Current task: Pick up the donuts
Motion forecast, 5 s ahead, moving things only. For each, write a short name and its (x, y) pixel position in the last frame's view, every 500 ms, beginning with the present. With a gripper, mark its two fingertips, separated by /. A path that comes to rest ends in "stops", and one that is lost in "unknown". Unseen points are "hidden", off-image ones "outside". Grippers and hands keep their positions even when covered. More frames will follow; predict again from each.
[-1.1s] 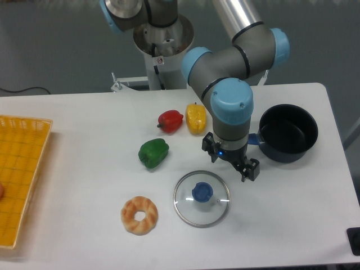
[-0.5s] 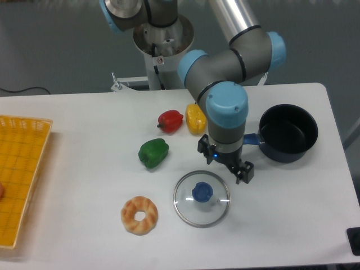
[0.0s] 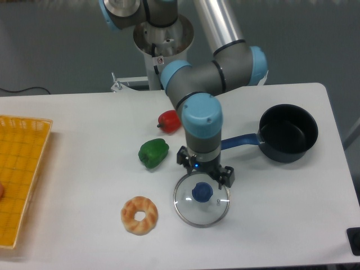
glazed ring donut: (139, 215) (139, 215) (139, 215) (139, 215) (139, 215) (140, 216) (141, 218) (143, 216) (151, 208) (175, 188) (190, 174)
gripper: (220, 185)/(192, 172) (202, 193)/(172, 184) (183, 205)/(153, 201) (172, 209)/(142, 207) (167, 213)/(139, 210) (162, 215)/(144, 213) (158, 215)/(149, 214) (158, 216)/(150, 215) (167, 207)/(158, 206) (189, 185)/(180, 182) (214, 173)/(206, 169)

